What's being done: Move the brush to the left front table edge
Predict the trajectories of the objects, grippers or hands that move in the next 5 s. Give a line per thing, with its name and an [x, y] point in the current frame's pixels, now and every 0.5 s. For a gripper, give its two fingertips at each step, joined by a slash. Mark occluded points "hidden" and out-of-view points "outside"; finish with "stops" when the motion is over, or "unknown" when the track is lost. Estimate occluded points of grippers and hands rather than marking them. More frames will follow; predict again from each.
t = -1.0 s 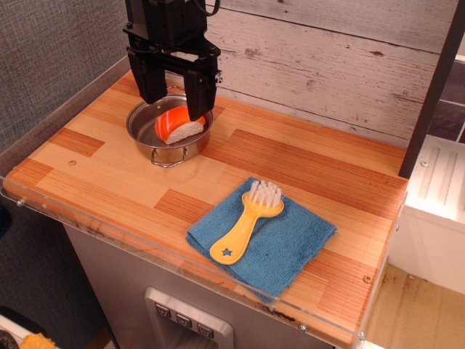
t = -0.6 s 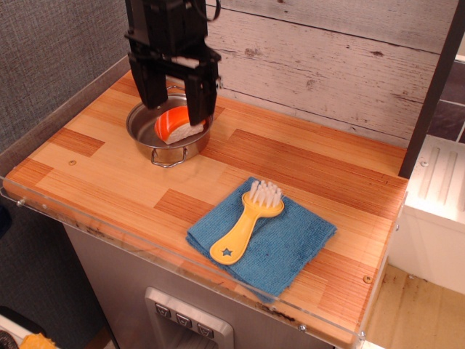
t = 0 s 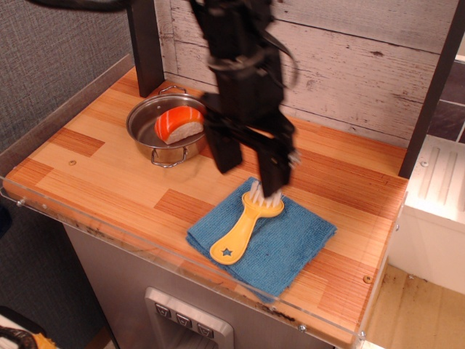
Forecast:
yellow brush with white bristles: [248, 221] [248, 221] [248, 221] [248, 221] [251, 222] [261, 224] [264, 225] [262, 225] [262, 225] [260, 226] [266, 229]
black robot gripper: [229, 169]/[270, 194] [235, 203]/[277, 236] [223, 212]/[270, 244] [227, 227]/[276, 253] [232, 230]/[266, 250] [241, 234]/[252, 241] [243, 234]/[252, 239] [245, 219]/[254, 222] [240, 211]/[250, 214] [242, 221]/[282, 234] [240, 227]/[294, 246]

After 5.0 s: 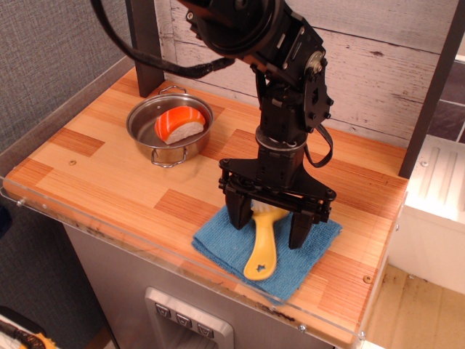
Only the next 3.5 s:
yellow brush with white bristles: [266, 229] [270, 225] [270, 217] [223, 168] [139, 135] [71, 119] [72, 132] [78, 163]
black robot gripper: [240, 227]/[294, 246] [252, 230]/[278, 241] [254, 223]/[274, 233] [206, 172]/[225, 180] [121, 138]/[138, 144] [52, 128]/[67, 133] [56, 140]/[70, 145] [58, 140]/[90, 150]

